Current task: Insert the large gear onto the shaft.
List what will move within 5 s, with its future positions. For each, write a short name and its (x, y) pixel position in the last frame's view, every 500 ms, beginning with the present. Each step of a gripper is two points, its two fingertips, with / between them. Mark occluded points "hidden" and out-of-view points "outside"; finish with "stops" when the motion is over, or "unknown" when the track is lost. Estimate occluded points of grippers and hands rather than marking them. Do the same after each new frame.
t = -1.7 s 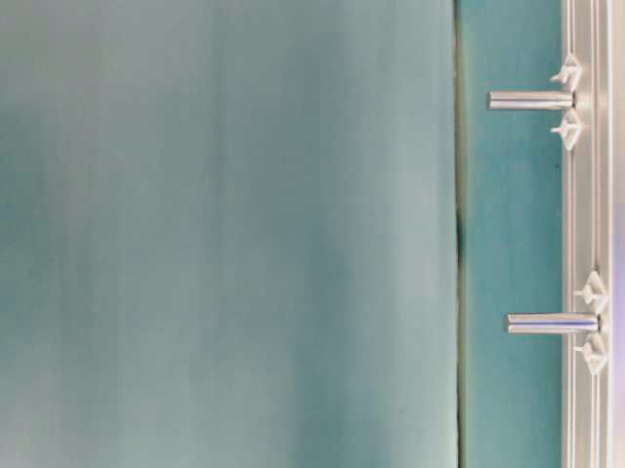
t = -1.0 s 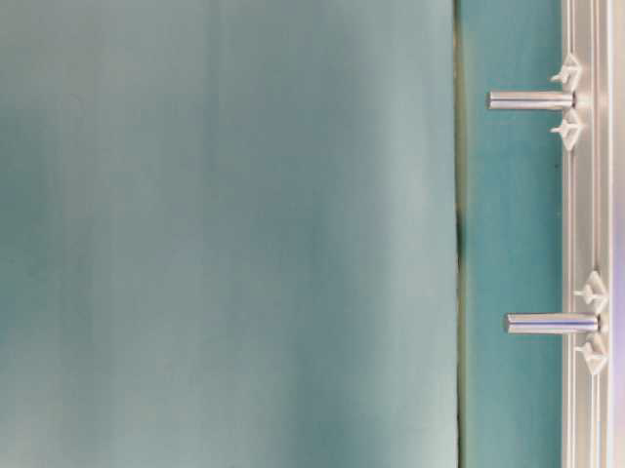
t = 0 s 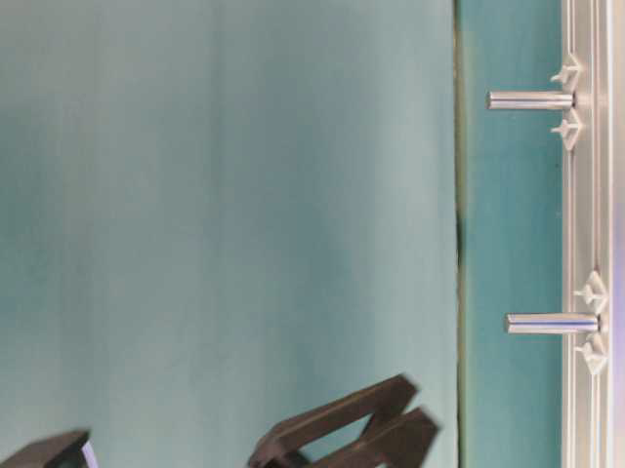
large blue gear: hidden hidden hidden hidden hidden hidden hidden hidden (613, 278) (552, 226) (479, 141)
black robot gripper: (433, 419)/(411, 384) (577, 432)/(521, 386) outside outside outside outside outside outside (623, 291)/(557, 267) (556, 240)/(498, 219) (477, 153)/(430, 138)

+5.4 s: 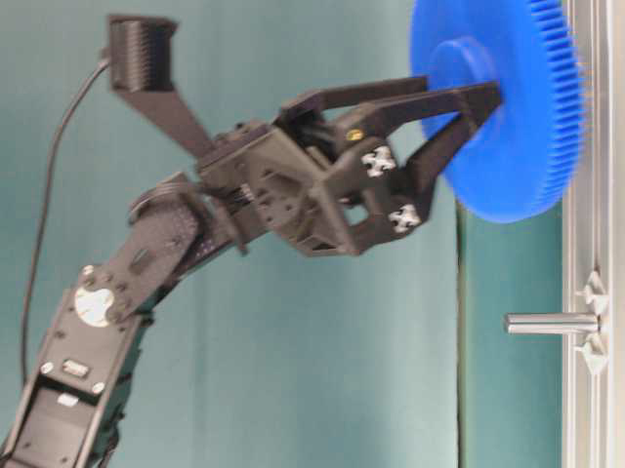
black robot gripper: (500, 93)/(451, 85) (501, 82)/(455, 77) (500, 86)/(455, 79) (498, 88)/(456, 81) (502, 80)/(461, 73) (500, 85)/(459, 78) (493, 95)/(453, 90) (492, 102)/(453, 97) stops

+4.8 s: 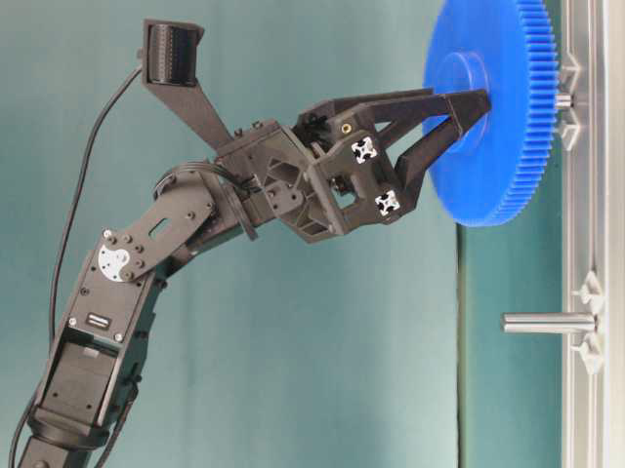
large blue gear: (491, 99) (491, 99) (492, 98) (492, 98) (491, 98) (490, 99) (488, 99) (545, 100) (558, 100) stops
black robot gripper: (489, 99)/(452, 97) (490, 99)/(452, 97) (490, 96)/(453, 96) (491, 94)/(454, 95) (489, 92)/(454, 93) (484, 91)/(453, 92) (479, 95)/(455, 96) (505, 109)/(474, 107) (462, 135)/(437, 133) (385, 174)/(365, 172) (310, 244)/(298, 238)

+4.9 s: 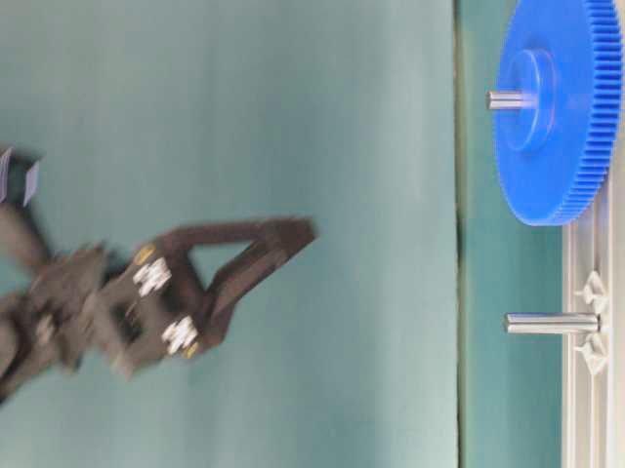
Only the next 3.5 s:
black robot gripper: (314, 232)/(303, 227) (289, 308)/(274, 297) (292, 383)/(276, 361) (299, 435)/(283, 408) (308, 466)/(294, 450) outside outside outside

